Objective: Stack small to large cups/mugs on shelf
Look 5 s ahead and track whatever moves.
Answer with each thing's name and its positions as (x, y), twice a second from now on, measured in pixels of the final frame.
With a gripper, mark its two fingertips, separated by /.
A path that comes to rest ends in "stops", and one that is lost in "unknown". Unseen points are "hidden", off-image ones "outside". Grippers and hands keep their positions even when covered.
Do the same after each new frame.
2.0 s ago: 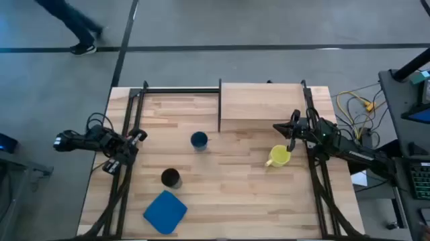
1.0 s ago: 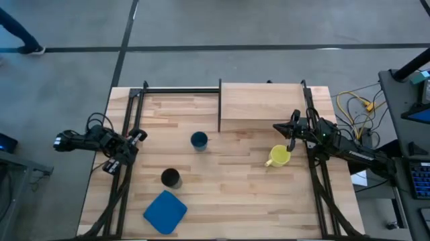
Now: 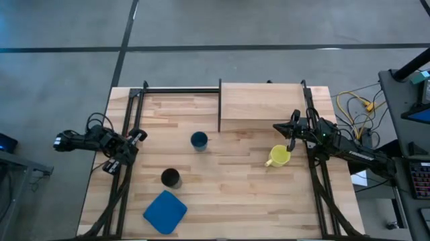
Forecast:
robot's left gripper: (135, 163)/(135, 163) (135, 163)/(135, 163) (157, 149)/(157, 149) (153, 141)/(153, 141) (139, 128)/(139, 128) (133, 127)/(133, 127) (132, 124)/(132, 125) (130, 122)/(130, 123) (125, 121)/(125, 121) (123, 120)/(123, 120) (145, 99)/(145, 99)
robot's right gripper: (273, 125)/(273, 125) (273, 124)/(273, 124) (293, 112)/(293, 112) (292, 103)/(292, 103) (288, 86)/(288, 86) (285, 92)/(285, 92) (285, 92)/(285, 92) (270, 97)/(270, 95) (255, 107)/(255, 104) (234, 116)/(234, 113) (231, 123)/(231, 120)

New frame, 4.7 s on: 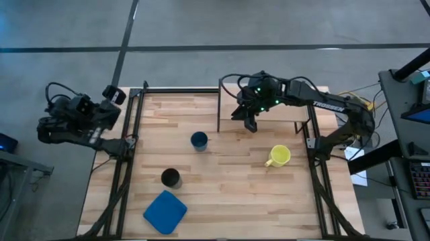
yellow mug: (279, 156) (279, 156) (279, 156) (279, 156) (279, 156) (279, 156) (277, 155) (263, 149) (256, 114) (254, 83) (249, 87)
robot's left gripper: (130, 112)/(130, 112) (149, 95)/(149, 95) (151, 91)/(151, 91) (147, 90)/(147, 90) stops
robot's right gripper: (231, 118)/(231, 116) (230, 128)/(230, 125) (234, 136)/(234, 134) (265, 143)/(267, 141) (273, 154)/(275, 153) (271, 156)/(274, 155) (269, 158)/(270, 157) (255, 153)/(255, 153) (245, 109)/(245, 109) (255, 89)/(255, 89) (252, 92)/(252, 92)

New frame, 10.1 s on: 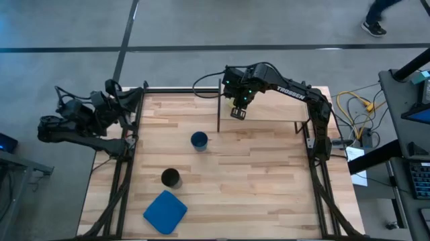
robot's right gripper: (237, 105)/(237, 105) (236, 104)/(236, 104) (237, 105)/(237, 105) (236, 105)/(236, 104) (237, 105)/(237, 104) (237, 105)/(237, 105) (235, 105)/(236, 103) (233, 103)/(234, 101) (231, 102)/(232, 99) (223, 126)/(224, 123) (221, 131)/(222, 127)

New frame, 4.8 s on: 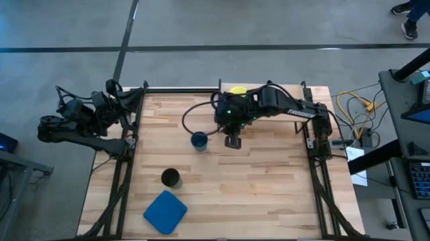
robot's left gripper: (151, 91)/(151, 91) (149, 89)/(149, 89) (161, 96)/(161, 96) (193, 110)/(193, 110) (196, 124)/(196, 124) (202, 130)/(202, 130) (206, 137)/(206, 137) (210, 139)/(212, 143) (208, 142)/(211, 145) (198, 134)/(201, 138) (180, 108)/(183, 112)
robot's right gripper: (222, 131)/(222, 127) (222, 131)/(222, 128) (223, 131)/(223, 128) (231, 135)/(231, 132) (232, 140)/(233, 137) (234, 144)/(235, 141) (236, 142)/(237, 139) (237, 142)/(237, 139) (237, 142)/(237, 139) (237, 143)/(237, 140) (215, 149)/(215, 145)

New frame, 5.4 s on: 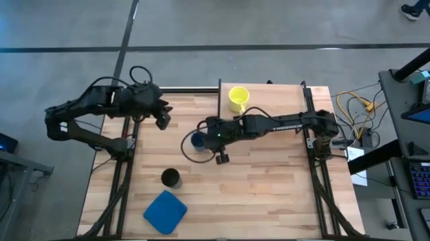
robot's right gripper: (204, 146)/(204, 143) (201, 145)/(200, 141) (203, 148)/(201, 145) (207, 147)/(207, 147) (230, 146)/(230, 146) (255, 136)/(255, 136) (265, 109)/(265, 109) (259, 103)/(259, 103) stops

